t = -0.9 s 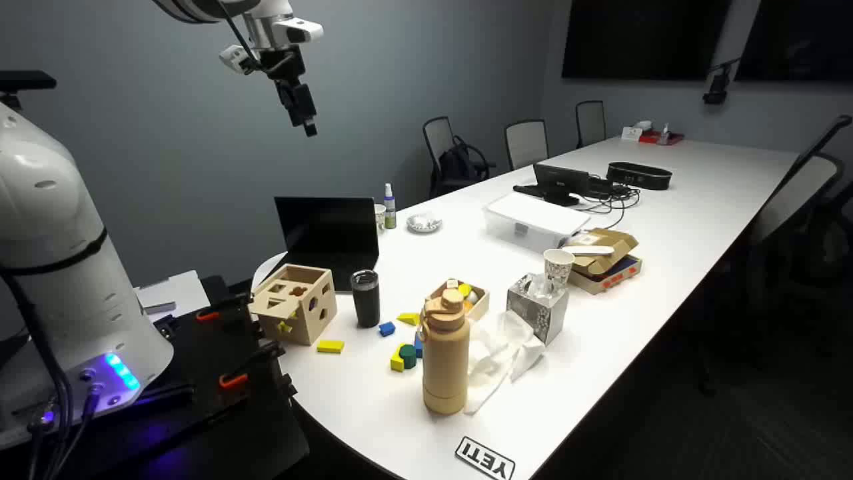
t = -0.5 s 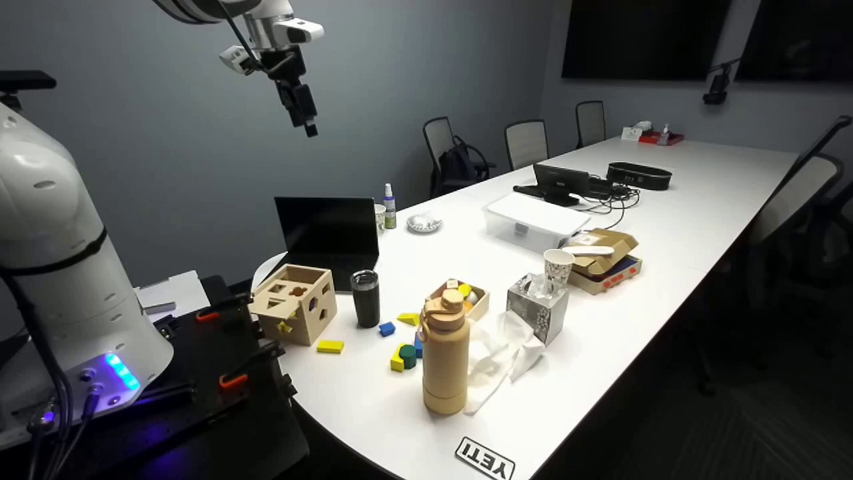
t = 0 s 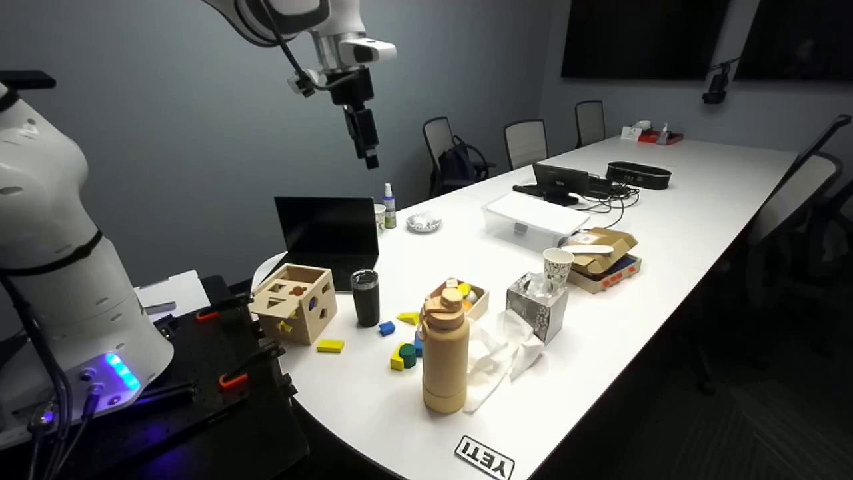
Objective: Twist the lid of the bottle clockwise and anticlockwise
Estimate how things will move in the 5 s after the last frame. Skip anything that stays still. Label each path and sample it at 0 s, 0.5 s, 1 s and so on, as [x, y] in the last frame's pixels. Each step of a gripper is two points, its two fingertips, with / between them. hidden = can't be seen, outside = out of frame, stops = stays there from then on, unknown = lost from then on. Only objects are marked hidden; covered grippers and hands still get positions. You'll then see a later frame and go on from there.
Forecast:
gripper: [372, 166]/[362, 156] [415, 216]/[406, 203] [430, 256]/[423, 236] [441, 291]/[436, 264] [453, 302]/[448, 273] [451, 308]/[446, 280] [450, 311]/[446, 283] [451, 306]/[450, 293] stops

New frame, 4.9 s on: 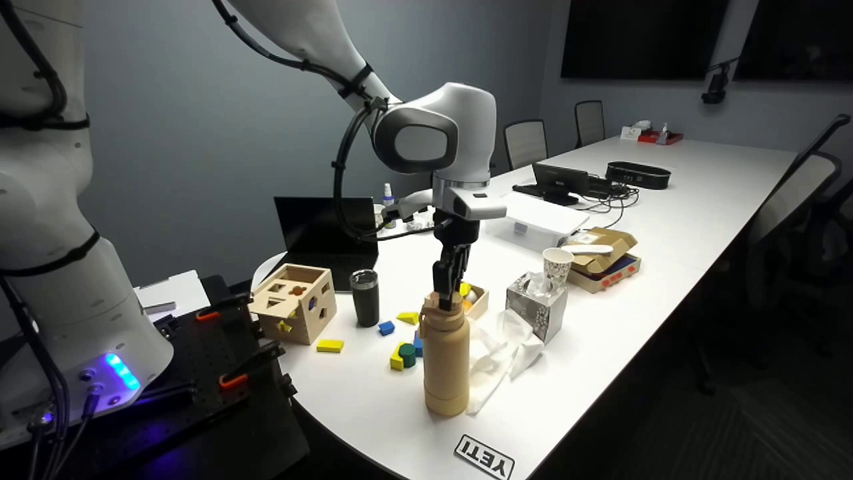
gripper: [447, 309]/[453, 298] [444, 310]/[455, 300] [445, 310]/[455, 300] [454, 307]/[458, 295] [459, 300]/[455, 287] [461, 305]/[453, 292] [463, 306]/[451, 294] [463, 303]/[449, 292] [464, 306]/[448, 295] [468, 310]/[446, 291] [465, 294]/[444, 270]

